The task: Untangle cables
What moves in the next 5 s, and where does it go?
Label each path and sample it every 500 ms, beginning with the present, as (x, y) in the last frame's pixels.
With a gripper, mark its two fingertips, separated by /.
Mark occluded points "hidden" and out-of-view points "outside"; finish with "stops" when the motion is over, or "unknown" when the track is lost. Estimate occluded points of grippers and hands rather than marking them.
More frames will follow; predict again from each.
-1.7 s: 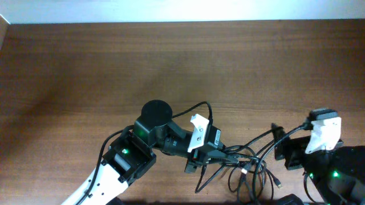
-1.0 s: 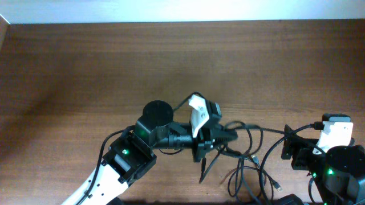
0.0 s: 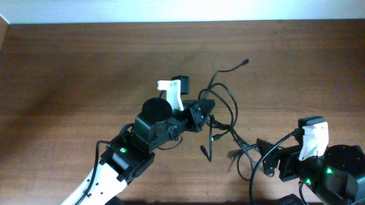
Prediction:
black cable 1: (231, 136) (233, 115) (230, 109) (225, 113) (228, 119) (228, 124) (231, 128) (235, 132) (238, 134) (232, 126) (225, 118)
black cable 2: (222, 125) (223, 111) (222, 108) (219, 109) (224, 113) (225, 116) (227, 120) (230, 125) (232, 128) (225, 116) (217, 105)
black cable 3: (227, 111) (224, 99) (222, 98) (217, 95) (231, 100) (233, 106) (234, 112) (237, 118) (238, 122) (230, 108) (223, 94)
robot's left gripper: (213, 102)/(213, 102) (209, 88)/(209, 88) (208, 90)/(208, 90) (208, 90)/(208, 90) (223, 100)/(223, 100) (218, 98)/(218, 98) (217, 113)/(217, 113) (211, 110)/(211, 110) (231, 120)/(231, 120) (229, 101)/(229, 101) (209, 79)/(209, 79)
robot's right gripper: (258, 140)/(291, 132) (235, 160)/(256, 136) (216, 147)/(223, 132) (222, 135)/(222, 135) (227, 130)/(227, 130) (232, 129)/(232, 129) (240, 120)/(240, 120) (240, 119)/(240, 119) (242, 116)/(242, 116) (230, 129)/(256, 116) (228, 130)/(245, 120)

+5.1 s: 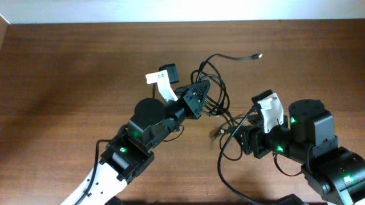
black cable 1: (224, 117) (231, 126) (233, 130) (232, 131) (231, 131) (230, 130) (229, 129) (220, 130) (209, 131) (211, 124) (213, 118)
black cable 2: (216, 102) (224, 115) (227, 121) (226, 122) (226, 122) (225, 120) (224, 118) (212, 118) (197, 119) (201, 110) (205, 101)
black cable 3: (221, 91) (232, 106) (235, 113) (234, 113) (233, 112) (234, 109) (235, 105) (219, 107) (198, 108) (205, 94) (212, 80)
robot's left gripper: (209, 82)/(209, 82) (226, 100)/(226, 100) (223, 105)/(223, 105) (222, 105)/(223, 105) (223, 109)/(224, 109) (225, 97)/(225, 97) (222, 93)/(222, 93) (189, 105)/(189, 105) (190, 83)/(190, 83) (233, 95)/(233, 95) (203, 71)/(203, 71)
robot's right gripper: (230, 128)/(247, 119) (251, 112)/(273, 110) (234, 110)/(253, 104) (231, 109)/(250, 104) (234, 106)/(253, 101) (226, 109)/(243, 105) (242, 113)/(261, 112) (263, 113)/(284, 116) (255, 115)/(275, 116) (239, 111)/(259, 108) (233, 119)/(251, 114)

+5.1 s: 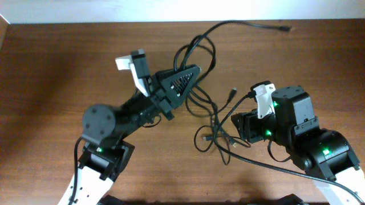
black cable 1: (214, 117) (189, 114) (165, 112) (162, 125) (166, 140) (167, 140) (167, 140) (167, 140) (165, 140) stops
black cable 2: (205, 100) (181, 103) (156, 106) (142, 108) (137, 108) stops
black cable 3: (214, 77) (194, 94) (175, 111) (162, 130) (151, 148) stops
robot's left gripper: (197, 68)/(198, 68) (148, 58)/(148, 58) (149, 72)/(160, 87) (171, 101)/(189, 122) (136, 117)/(164, 117) (104, 128)/(132, 116) stops
robot's right gripper: (233, 118)/(251, 112) (246, 124)/(267, 117) (248, 127)/(270, 120) (247, 129)/(269, 123) (239, 134)/(268, 126) (205, 134)/(222, 122) (189, 148)/(206, 137) (185, 156)/(202, 152) (184, 159)/(200, 156) (179, 164)/(198, 160) (180, 172)/(195, 170)

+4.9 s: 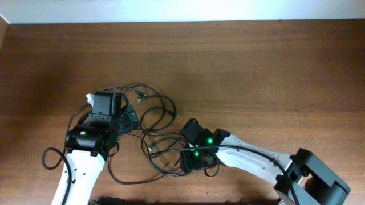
black cable 1: (163, 140) (163, 140) (163, 140) (175, 125) (205, 88) (217, 86) (217, 91) (213, 97) (209, 103) (211, 106) (234, 105)
black cable 2: (137, 108) (137, 108) (137, 108) (143, 108) (160, 108) (179, 103) (182, 102) (183, 104) (183, 106) (181, 106) (169, 101)
black cable 3: (148, 148) (148, 148) (148, 148) (157, 147) (180, 145) (188, 143) stops
robot's left gripper: (102, 127)/(130, 115) (102, 127)/(130, 115) (102, 127)/(130, 115) (102, 127)/(130, 115) (102, 127)/(130, 115) (102, 127)/(130, 115) (152, 101)/(174, 103) (180, 101)/(195, 106) (190, 106)/(206, 113) (193, 114)/(193, 114) (146, 105)/(146, 105)
robot's right gripper: (181, 167)/(196, 165) (180, 166)/(193, 165) (183, 163)/(192, 162) (193, 166)/(193, 166) (235, 82)/(235, 82) (260, 76)/(260, 76) (257, 82)/(257, 82) (233, 108)/(233, 108) (233, 117)/(233, 117) (231, 115)/(231, 114) (321, 88)/(321, 88)

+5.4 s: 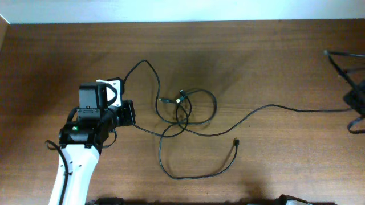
black cable 1: (259, 113) (244, 114) (242, 118) (242, 118) (242, 118) (225, 125) (254, 85) (270, 78) (269, 82) (332, 125) (355, 131)
black cable 2: (155, 105) (155, 105) (155, 105) (155, 105) (155, 105) (156, 108) (158, 110) (166, 112) (184, 110) stops
black cable 3: (194, 140) (193, 140) (193, 140) (193, 140) (193, 140) (192, 141) (199, 141) (203, 142) (212, 141) stops
robot's left gripper: (132, 107)/(132, 107) (135, 107)/(135, 107) (136, 107)/(136, 107) (137, 107)/(137, 107) (137, 107)/(137, 107) (137, 112)/(137, 112) (134, 114)/(134, 114) (125, 120)/(125, 120) (173, 109)/(173, 109) (164, 117)/(164, 117) (164, 117)/(164, 117)
robot's right gripper: outside (292, 83)/(321, 95) (288, 88)/(315, 105) (262, 96)/(279, 116) (265, 117)/(272, 132) (266, 124)/(266, 124) (291, 64)/(292, 64) (311, 49)/(311, 49) (289, 55)/(289, 55) outside outside

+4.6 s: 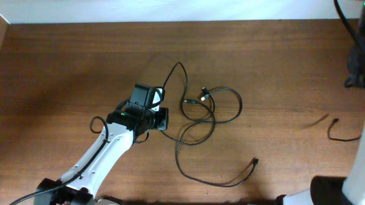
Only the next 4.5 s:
black cable 1: (348, 136) (357, 130) (351, 133) (345, 136) (344, 145) (345, 148) stops
black cable 2: (187, 110) (187, 110) (186, 105) (185, 100) (171, 97) (165, 97) (171, 90) (176, 73) (181, 55) (193, 69)
robot's left gripper: (164, 117)/(164, 117) (164, 117)/(164, 117) (164, 117)/(164, 117) (174, 121)/(174, 121) (167, 103)/(167, 103) (161, 100)/(161, 100) (171, 99)/(171, 99) (195, 106)/(196, 107) (181, 102)/(203, 126) (179, 107)/(201, 130)
robot's right gripper: outside outside outside (357, 58)/outside (224, 73)/(247, 61) (188, 86)/(205, 75) (183, 68)/(206, 88) (193, 75)/(193, 75) (180, 36)/(180, 36) (191, 4)/(191, 4)

